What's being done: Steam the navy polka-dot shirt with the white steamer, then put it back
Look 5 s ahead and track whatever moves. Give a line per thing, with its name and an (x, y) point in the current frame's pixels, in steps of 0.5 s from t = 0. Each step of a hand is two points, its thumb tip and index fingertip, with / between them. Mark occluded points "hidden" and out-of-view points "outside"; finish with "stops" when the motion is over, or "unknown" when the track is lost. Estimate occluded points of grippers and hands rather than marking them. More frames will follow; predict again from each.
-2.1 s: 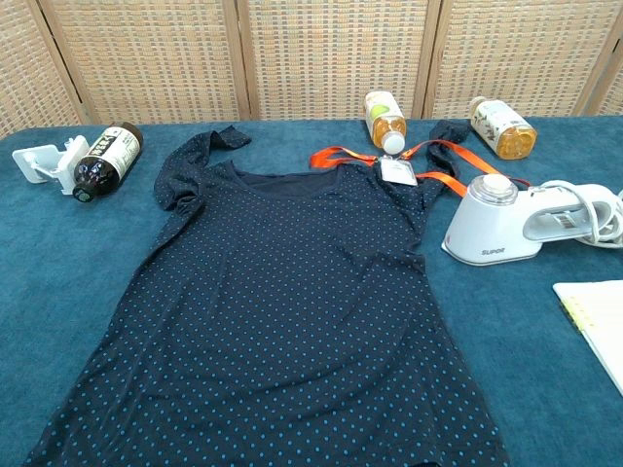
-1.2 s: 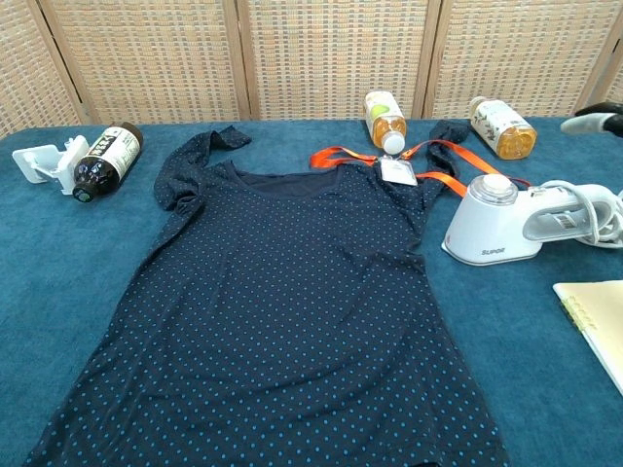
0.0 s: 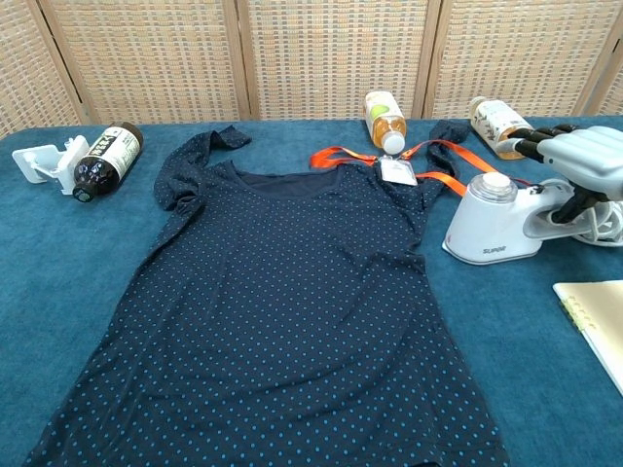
white handheld steamer: (527, 218) (520, 205) (529, 191) (557, 144) (578, 107) (480, 173) (322, 274) (282, 331) (325, 320) (374, 300) (334, 335)
silver five-fingered robot hand: (546, 219)/(494, 148) (534, 203)/(499, 162) (540, 187)/(521, 162) (575, 145)/(555, 113) (600, 118)/(580, 73) (501, 167)/(471, 130) (341, 262)/(312, 231) (303, 318)/(276, 292) (347, 308)/(319, 286) (395, 288)/(367, 268) (358, 320)/(329, 300)

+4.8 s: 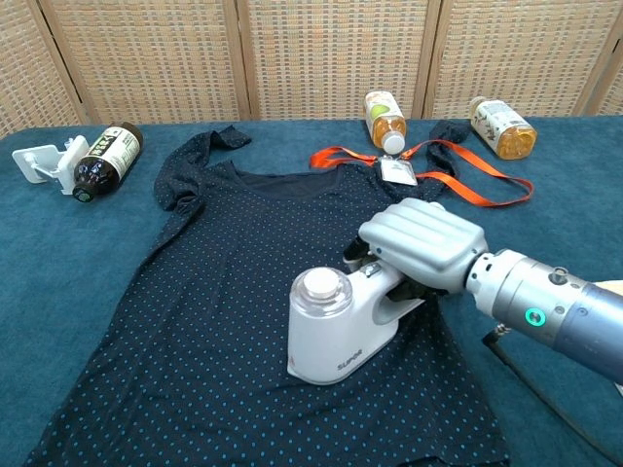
white handheld steamer: (360, 307) (294, 376) (362, 342) (418, 310) (372, 359) (361, 389) (432, 297) (386, 298) (340, 315) (303, 353) (350, 312)
silver five-fingered robot hand: (383, 295)/(356, 275) (321, 357)/(289, 338) (390, 323)/(355, 305) (443, 294)/(410, 277) (401, 336)/(365, 318) (390, 362)/(350, 342) (455, 280)/(423, 265) (407, 284)/(378, 266) (362, 301)/(335, 282) (327, 333)/(297, 314) (371, 299)/(345, 280)

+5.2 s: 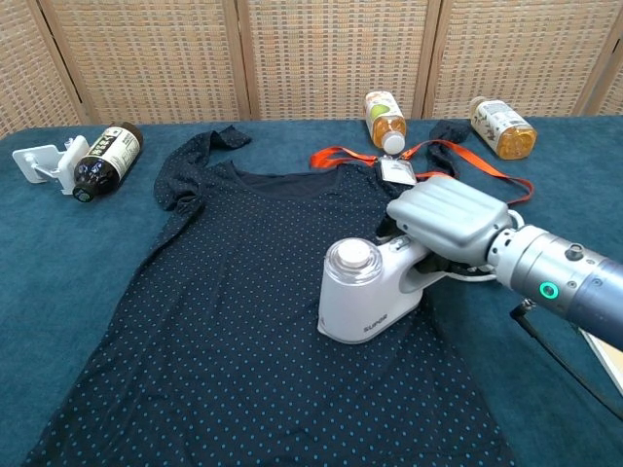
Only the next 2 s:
white handheld steamer: (391, 274) (470, 160) (537, 161) (530, 192) (528, 197)
silver five-fingered robot hand: (410, 268)/(386, 249) (484, 159)/(462, 137) (550, 158)/(532, 141) (540, 194)/(518, 167) (537, 223)/(496, 148)

